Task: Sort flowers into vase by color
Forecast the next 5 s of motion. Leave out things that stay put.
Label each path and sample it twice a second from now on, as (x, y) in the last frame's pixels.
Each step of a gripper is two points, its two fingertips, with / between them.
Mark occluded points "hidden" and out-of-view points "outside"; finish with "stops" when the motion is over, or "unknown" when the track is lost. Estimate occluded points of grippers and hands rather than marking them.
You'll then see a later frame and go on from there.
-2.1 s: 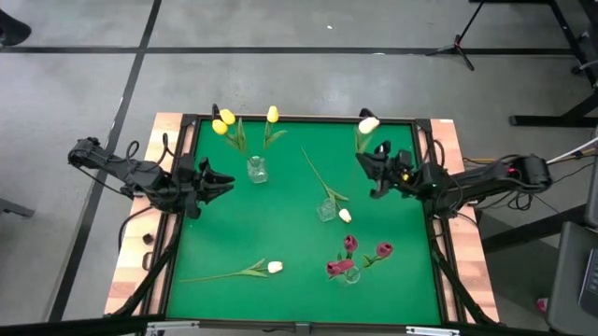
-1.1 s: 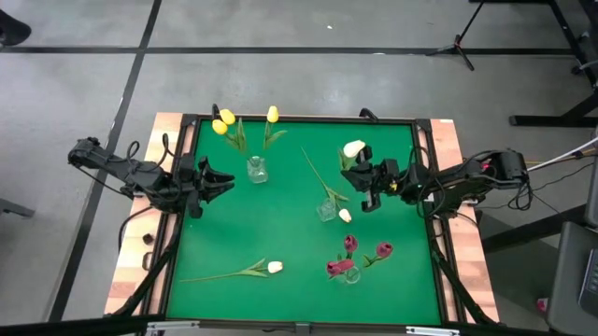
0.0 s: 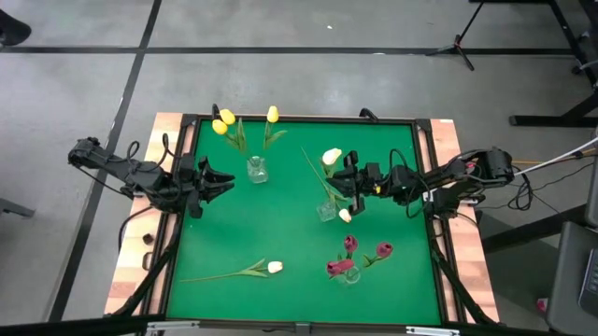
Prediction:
white tulip: (330, 171) (315, 182) stops
robot's right gripper: (327, 178)/(326, 174) (320, 186)/(320, 177) (324, 184)/(325, 174) (341, 167)/(347, 161) (331, 180)/(336, 174) (329, 186)/(334, 181) (336, 183)/(343, 178) (335, 183)/(340, 177) (332, 192)/(336, 185) (339, 190)/(343, 183) (330, 186)/(333, 179)

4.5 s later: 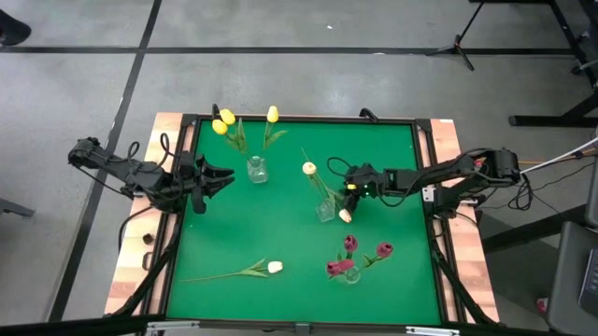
robot's right gripper: (339, 190)/(343, 183) (330, 186)/(333, 179) (323, 186)/(325, 180) (328, 183)/(331, 177) (342, 168)/(347, 162) (331, 174)/(336, 167) (330, 185)/(334, 178) (335, 180)/(336, 179) (338, 175)/(338, 174) (327, 187)/(332, 177) (330, 185)/(334, 178)

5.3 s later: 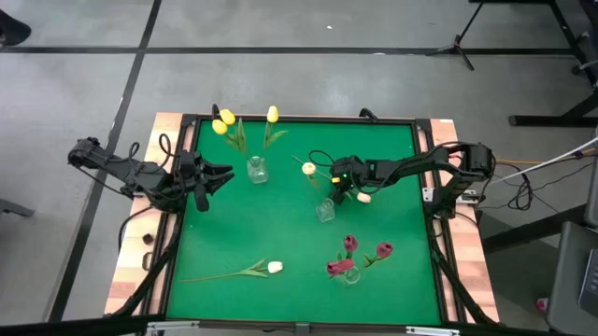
white tulip: (339, 182) (350, 168) (363, 163) (376, 159) (388, 158) (390, 170) (386, 169) (383, 169) (380, 168) (372, 165) (367, 170)
robot's right gripper: (333, 180)/(334, 179) (345, 165)/(345, 164) (357, 141)/(357, 141) (376, 147)/(376, 147) (377, 161)/(377, 161) (381, 175)/(381, 175) (373, 177)/(373, 177) (371, 174)/(371, 174) (371, 176)/(371, 176) (365, 172)/(365, 172) (360, 179)/(360, 179)

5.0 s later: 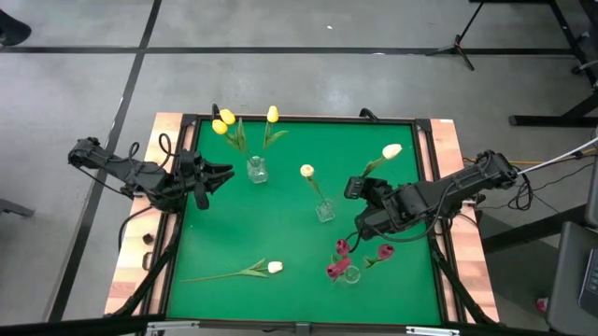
white tulip: (367, 170) (367, 174) (366, 174) (363, 175) (358, 170) (353, 166) (349, 162) stops
white tulip: (246, 272) (246, 272) (246, 272) (246, 272) (246, 272) (246, 272) (246, 272) (246, 272) (246, 272) (246, 272) (257, 264)
robot's left gripper: (233, 168)/(234, 174) (233, 168)/(234, 174) (233, 168)/(234, 174) (233, 168)/(234, 174) (233, 168)/(234, 174) (236, 173)/(238, 179) (252, 226)/(251, 234) (244, 265)/(243, 274) (238, 271)/(239, 280) (239, 270)/(240, 277) (244, 268)/(244, 268)
robot's right gripper: (360, 179)/(360, 179) (361, 183)/(361, 183) (360, 181)/(360, 181) (360, 183)/(354, 181) (361, 181)/(354, 177) (366, 176)/(363, 168) (382, 166)/(384, 155) (382, 170)/(383, 158) stops

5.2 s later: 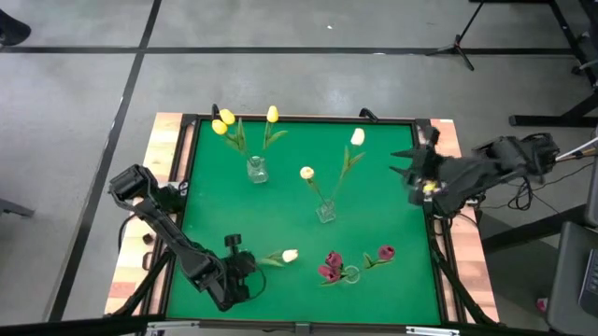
white tulip: (262, 261) (285, 232) (309, 202) (334, 172) (336, 177) (337, 178) (337, 179) (337, 178) (337, 178) (337, 178) (357, 165)
robot's left gripper: (255, 263)/(255, 263) (281, 229)/(281, 229) (305, 219)/(305, 219) (327, 179)/(327, 179) (331, 184)/(331, 184) (331, 184)/(331, 184) (331, 184)/(331, 184) (331, 184)/(331, 184) (331, 184)/(331, 184) (331, 185)/(331, 185) (326, 167)/(328, 175)
robot's right gripper: (387, 167)/(390, 155) (404, 168)/(404, 157) (387, 187)/(386, 175) (363, 190)/(364, 178) (336, 183)/(336, 171) (324, 191)/(323, 180) (322, 191)/(321, 179) (322, 189)/(321, 180) (317, 192)/(316, 184) (317, 187)/(316, 187) (329, 176)/(329, 176)

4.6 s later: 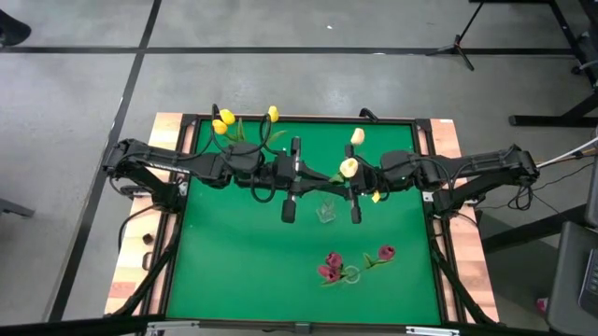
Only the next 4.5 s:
white tulip: (337, 178) (361, 162) (386, 162) (380, 164) (365, 167) (350, 169) (348, 171) (345, 174) (345, 177) (347, 180)
robot's left gripper: (331, 183)/(331, 184) (323, 166)/(325, 175) (295, 219)/(293, 228) (267, 214)/(265, 222) (257, 210)/(255, 218) stops
robot's right gripper: (316, 186)/(316, 186) (337, 171)/(337, 171) (367, 174)/(367, 174) (355, 187)/(355, 187) (342, 188)/(342, 188) (340, 188)/(340, 188) (339, 191)/(339, 191) (334, 194)/(334, 193) (334, 198)/(334, 192) (340, 199)/(340, 191)

